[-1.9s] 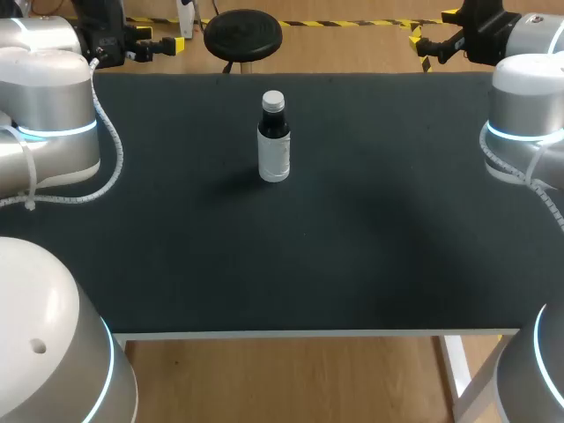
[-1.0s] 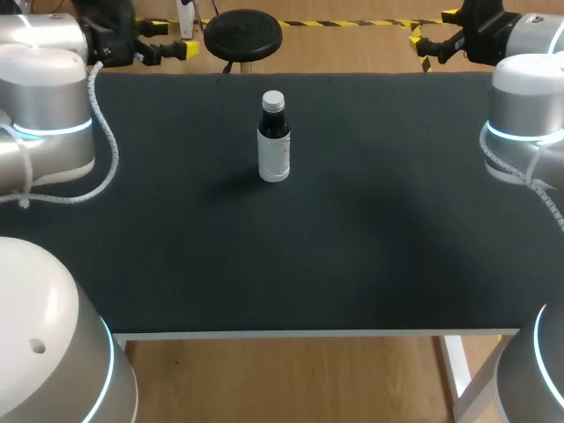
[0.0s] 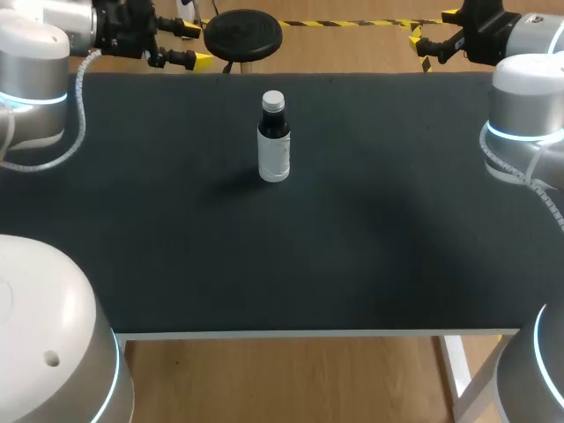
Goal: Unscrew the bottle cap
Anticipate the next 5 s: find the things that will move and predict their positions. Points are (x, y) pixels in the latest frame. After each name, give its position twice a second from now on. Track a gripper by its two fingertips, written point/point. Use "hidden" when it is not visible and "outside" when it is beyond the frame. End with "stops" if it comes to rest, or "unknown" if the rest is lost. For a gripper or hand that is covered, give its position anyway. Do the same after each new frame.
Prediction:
robot's left gripper: (198, 31)/(208, 56) (216, 54)/(223, 81) (233, 76)/(237, 104) (243, 88)/(244, 115) (255, 96)/(256, 124) (266, 96)/(265, 124) (272, 98)/(271, 126) (276, 100)/(274, 128) (278, 101)/(276, 128) (278, 107)/(277, 122) (278, 107)/(277, 119)

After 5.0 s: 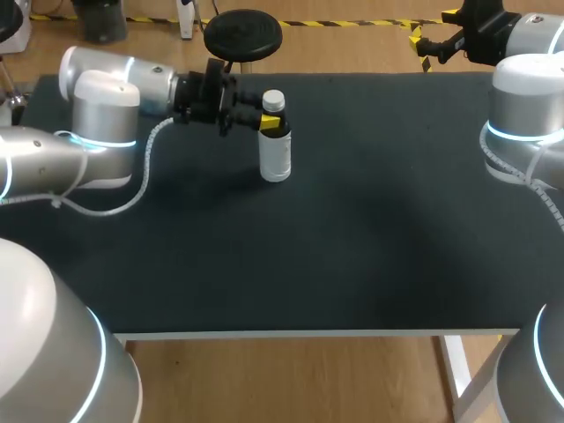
robot's right gripper: (410, 39)/(439, 16) (410, 39)/(439, 16) (410, 39)/(439, 16) (410, 39)/(439, 16) (410, 39)/(439, 16) (396, 54)/(414, 27) (410, 51)/(416, 21) (417, 45)/(424, 18) (394, 59)/(394, 31) (361, 73)/(352, 49) (333, 78)/(323, 54)

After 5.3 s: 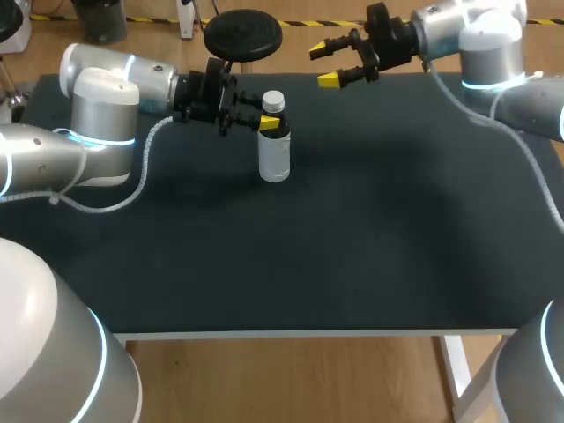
robot's right gripper: (315, 81)/(306, 58) (294, 88)/(285, 65) (288, 97)/(279, 73) (281, 101)/(273, 76) (277, 106)/(268, 81) (273, 109)/(264, 84) (272, 111)/(263, 88) (270, 104)/(266, 93) (275, 104)/(269, 92) (277, 102)/(266, 91) (280, 102)/(267, 91)

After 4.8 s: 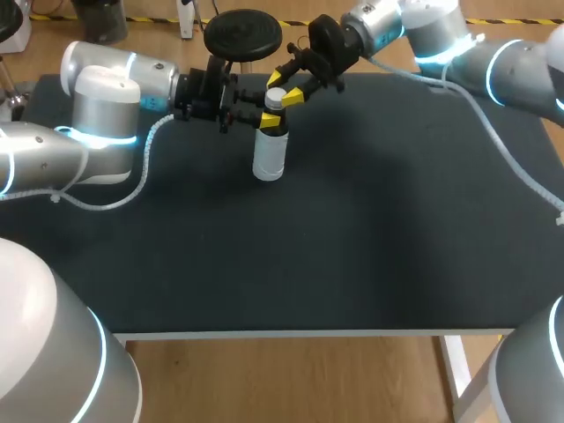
robot's right gripper: (280, 103)/(268, 93) (280, 102)/(267, 92) (289, 101)/(261, 79) (283, 101)/(257, 80) (287, 105)/(263, 81) (282, 109)/(261, 85) (274, 112)/(260, 86) (271, 115)/(261, 89) (272, 115)/(262, 90) (270, 108)/(265, 94) (270, 108)/(265, 96)

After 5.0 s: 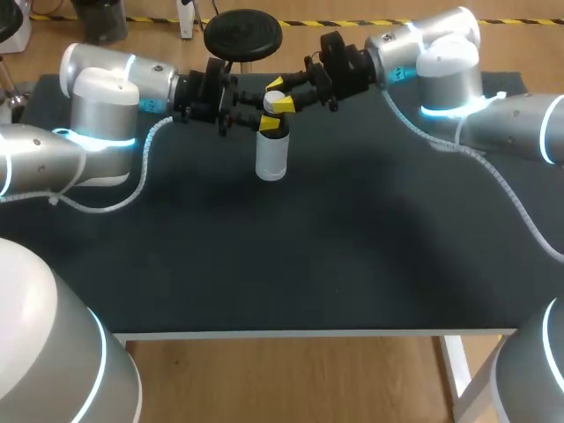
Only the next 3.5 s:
white bottle cap: (274, 100) (274, 100) (278, 96) (275, 88) (299, 74) (353, 78) (370, 90) (368, 111)
robot's right gripper: (270, 108)/(265, 96) (272, 109)/(263, 98) (280, 106)/(267, 95) (279, 99)/(264, 88) (302, 83)/(289, 72) (356, 84)/(346, 73) (366, 97)/(362, 87) (365, 108)/(362, 98)

